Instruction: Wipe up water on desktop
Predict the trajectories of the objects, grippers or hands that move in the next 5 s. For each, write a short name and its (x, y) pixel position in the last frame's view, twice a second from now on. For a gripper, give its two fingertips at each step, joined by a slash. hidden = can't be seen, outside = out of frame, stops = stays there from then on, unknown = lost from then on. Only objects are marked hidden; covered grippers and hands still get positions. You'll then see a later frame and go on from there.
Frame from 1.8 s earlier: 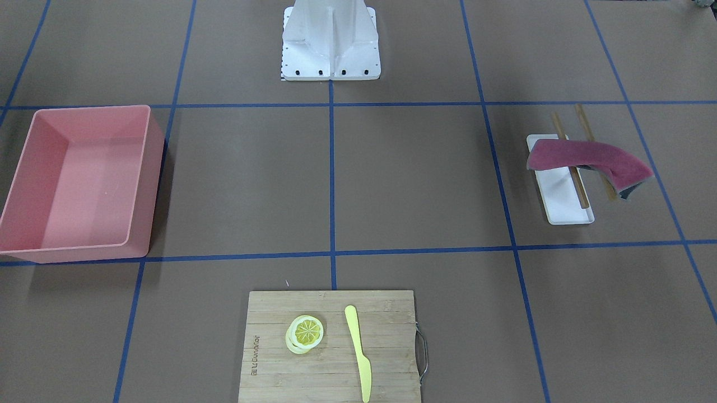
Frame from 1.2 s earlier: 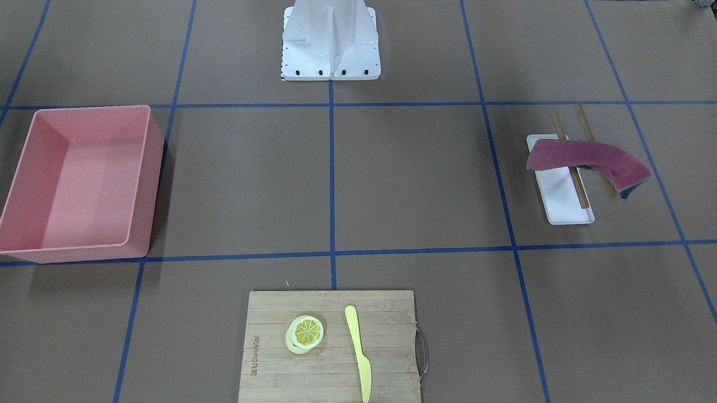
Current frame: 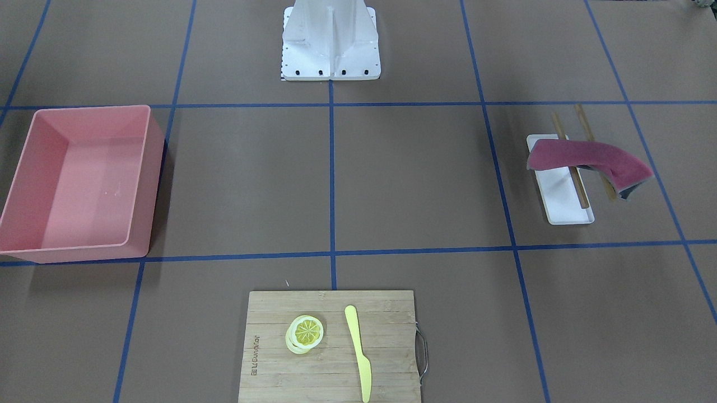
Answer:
robot's left gripper: outside outside outside outside outside outside outside outside/(715, 165) (670, 168)/(653, 178) (656, 161)/(639, 171) (652, 161)/(635, 170)

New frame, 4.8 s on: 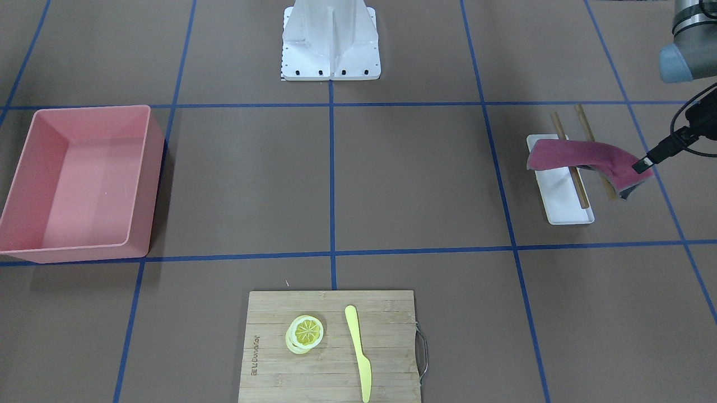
pink and grey cloth: (590, 160) (590, 160) (592, 160) (615, 156) (637, 153) (620, 162) (575, 181) (531, 199) (479, 208) (422, 204) (364, 193)
robot's left gripper: (653, 160)/(636, 170) (647, 162)/(631, 171) (637, 165)/(624, 171) (628, 163)/(628, 163) (669, 143)/(669, 143) (674, 137)/(674, 137) (655, 163)/(655, 164) (573, 189)/(573, 190) (496, 191)/(496, 192) (426, 200)/(426, 201) (357, 194)/(357, 194)
robot's right gripper: outside outside outside outside outside outside outside (31, 162)/outside (167, 129)/(114, 161) (257, 108)/(213, 141) (288, 101)/(248, 134)

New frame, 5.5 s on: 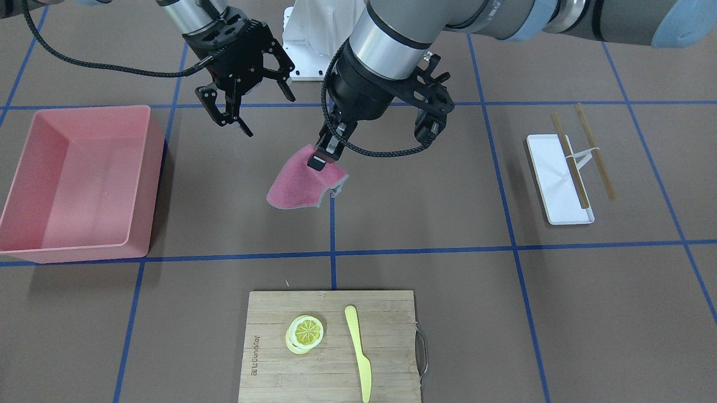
pink and grey cloth: (306, 181) (295, 155) (285, 130) (288, 129) (292, 129) (298, 135) (280, 148) (255, 163) (231, 178) (222, 198) (221, 207)
robot's left gripper: (315, 164)/(314, 165) (299, 144)/(298, 145) (290, 108)/(289, 109) (286, 100)/(285, 101) (297, 104)/(296, 105) (309, 115)/(309, 116) (326, 115)/(317, 131) (388, 129)/(366, 157) (466, 153)/(425, 162) (544, 171)/(500, 178) (628, 197)/(579, 203)
robot's right gripper: (292, 102)/(252, 134) (292, 108)/(254, 139) (292, 113)/(256, 142) (290, 118)/(261, 140) (279, 129)/(274, 133) (278, 130)/(276, 132) (278, 130)/(276, 131) (261, 141)/(258, 143) (217, 173)/(214, 174) (199, 205)/(197, 206) (211, 203)/(209, 204)

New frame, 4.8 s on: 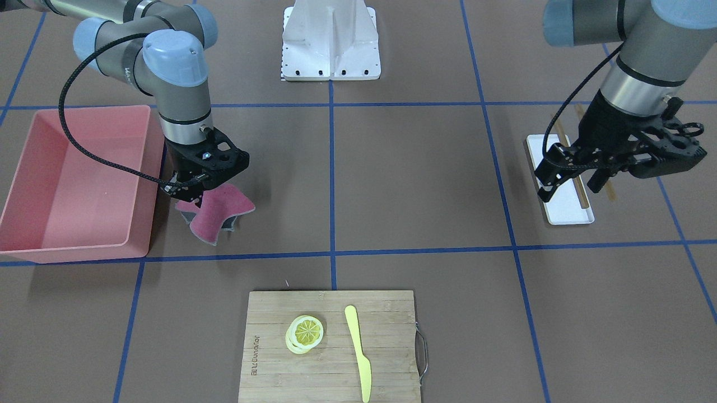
pink and grey cloth: (216, 210) (229, 200) (243, 188) (279, 153) (302, 116) (297, 130) (288, 151) (273, 175) (248, 203) (186, 217) (111, 226)
robot's left gripper: (592, 190)/(545, 198) (676, 199)/(623, 204) (700, 205)/(645, 211) (716, 210)/(661, 217) outside/(665, 219) outside/(665, 220) outside/(663, 221) outside/(663, 222) (716, 216)/(663, 223) (716, 215)/(663, 222) outside/(674, 215)
robot's right gripper: (204, 206)/(202, 207) (224, 196)/(222, 197) (244, 177)/(243, 178) (277, 145)/(276, 146) (300, 105)/(299, 106) (311, 109)/(309, 110) (286, 149)/(284, 150) (260, 179)/(258, 180) (233, 206)/(231, 207) (231, 221)/(229, 222) (185, 219)/(183, 220)

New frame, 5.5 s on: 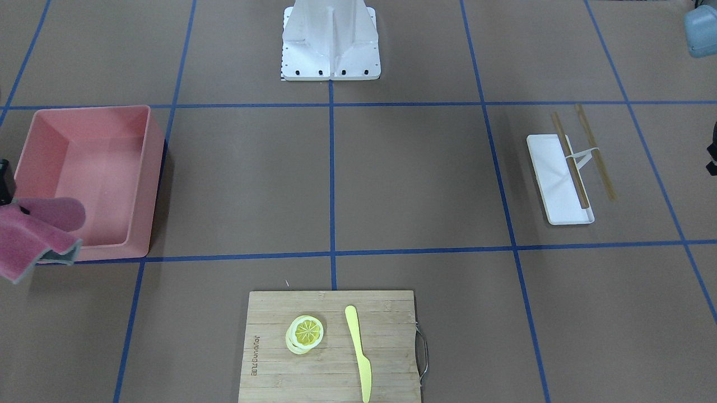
pink and grey cloth: (34, 235) (48, 212) (63, 191) (81, 196) (100, 201) (108, 203) stops
robot's left gripper: outside/(712, 174) outside outside outside outside outside outside stops
robot's right gripper: (28, 219)/(26, 220) (16, 197)/(14, 198) (52, 171)/(44, 174) (39, 175)/outside outside outside outside outside stops

